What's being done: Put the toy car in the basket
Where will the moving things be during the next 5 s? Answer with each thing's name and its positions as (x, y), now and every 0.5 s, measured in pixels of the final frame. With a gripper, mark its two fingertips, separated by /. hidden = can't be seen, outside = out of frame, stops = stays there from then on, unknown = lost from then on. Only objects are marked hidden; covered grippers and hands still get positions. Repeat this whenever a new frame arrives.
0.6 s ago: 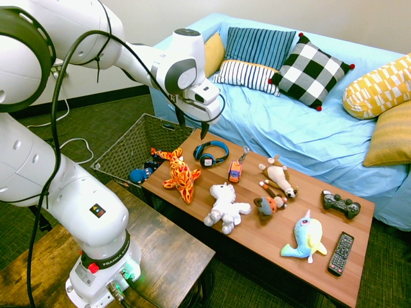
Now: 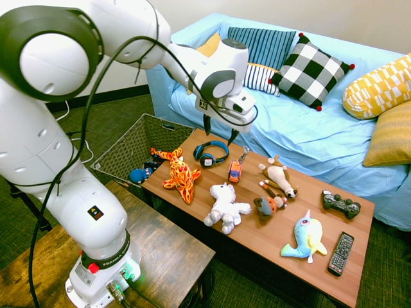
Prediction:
orange toy car: (236, 169) (236, 169) (236, 169) (236, 169) (236, 170) (237, 170) (239, 164) (204, 137) (157, 117) hidden hidden
gripper: (227, 142)/(209, 132) (250, 164)/(232, 154) (246, 169)/(230, 160) (246, 172)/(230, 164) (246, 173)/(230, 165) (245, 171)/(233, 165) (248, 166)/(239, 162) (211, 127)/(202, 124) (160, 117)/(152, 116) (155, 117)/(146, 116) (166, 113)/(153, 111)

